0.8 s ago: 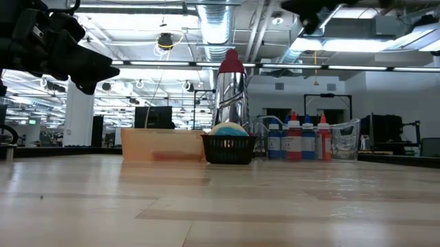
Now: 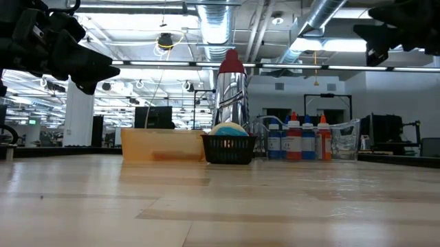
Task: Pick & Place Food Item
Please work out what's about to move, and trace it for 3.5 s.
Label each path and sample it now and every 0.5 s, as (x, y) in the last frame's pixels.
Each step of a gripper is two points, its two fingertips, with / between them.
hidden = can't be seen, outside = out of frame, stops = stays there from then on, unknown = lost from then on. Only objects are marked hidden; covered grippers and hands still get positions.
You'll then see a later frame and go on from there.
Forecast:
robot's right gripper: (366, 16)/(352, 30) (359, 49)/(347, 62) (355, 55)/(344, 66) stops

